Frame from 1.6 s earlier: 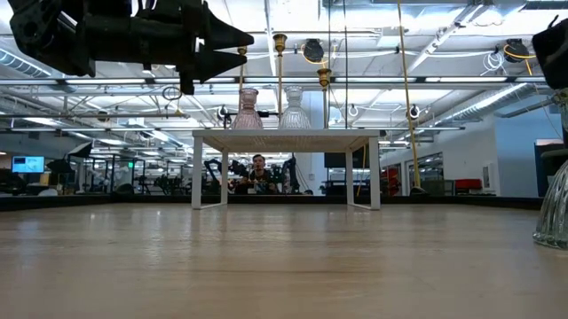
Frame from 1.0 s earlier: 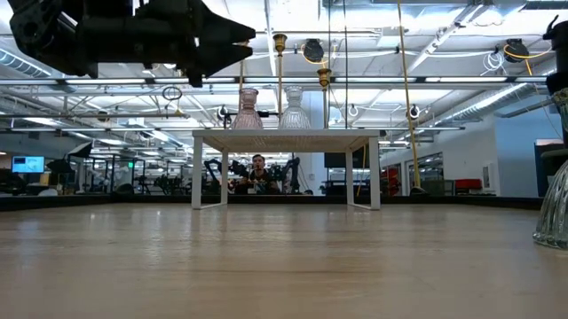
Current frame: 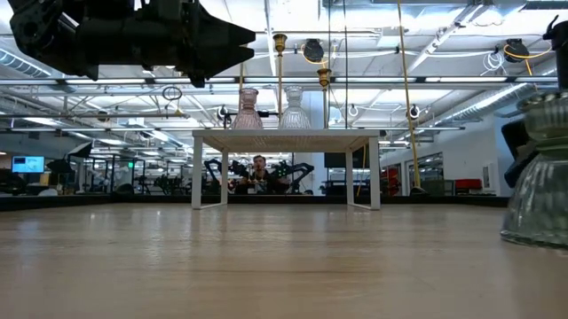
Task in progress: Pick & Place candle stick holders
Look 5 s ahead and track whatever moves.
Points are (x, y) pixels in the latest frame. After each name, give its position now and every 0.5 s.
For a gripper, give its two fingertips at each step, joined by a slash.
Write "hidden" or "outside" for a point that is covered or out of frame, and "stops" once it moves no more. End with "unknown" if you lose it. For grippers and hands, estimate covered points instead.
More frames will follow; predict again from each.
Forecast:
green ribbed glass candle holder: (548, 174) (494, 177) (439, 180) (395, 159) (366, 101) (355, 100) (349, 108) stops
robot's left gripper: (255, 52)/(255, 37) (255, 52)/(255, 37) (255, 52)/(255, 37) (255, 52)/(255, 37) (255, 52)/(255, 37) (255, 52)/(255, 37) (255, 53)/(255, 38) (255, 53)/(255, 39) (254, 51)/(255, 36) (240, 28)/(240, 14) (204, 10)/outside
robot's right gripper: outside/(519, 196) (503, 200)/(463, 200) (435, 188)/(416, 187) (370, 158)/(369, 158) (351, 84)/(355, 87) (350, 85)/(356, 88) (333, 98)/(339, 100) (334, 103)/(343, 106) (331, 97)/(342, 102) (334, 77)/(345, 83) (347, 43)/(355, 52)

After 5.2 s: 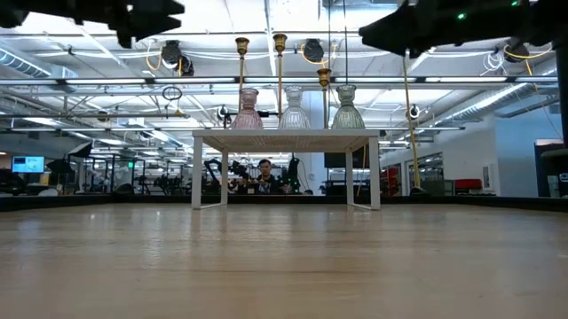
green ribbed glass candle holder: (347, 110) (347, 110) (347, 110) (340, 110) (333, 110) stops
robot's left gripper: (185, 19)/(188, 6) (164, 41)/(164, 37) (159, 31)/(159, 31) (159, 31)/(159, 31) (159, 31)/(159, 31) (159, 34)/(159, 33) (140, 42)/(140, 41) (136, 54)/(135, 53) (139, 66)/(139, 65) (139, 76)/(138, 75) (139, 76)/(138, 75)
robot's right gripper: (359, 35)/(364, 43) (397, 44)/(396, 46) (392, 90)/(392, 90) (367, 118)/(367, 118) (354, 121)/(354, 121) (355, 104)/(355, 104) (399, 85)/(399, 85) (429, 88)/(429, 88) (434, 95)/(434, 95) (434, 102)/(434, 102) (431, 111)/(431, 111)

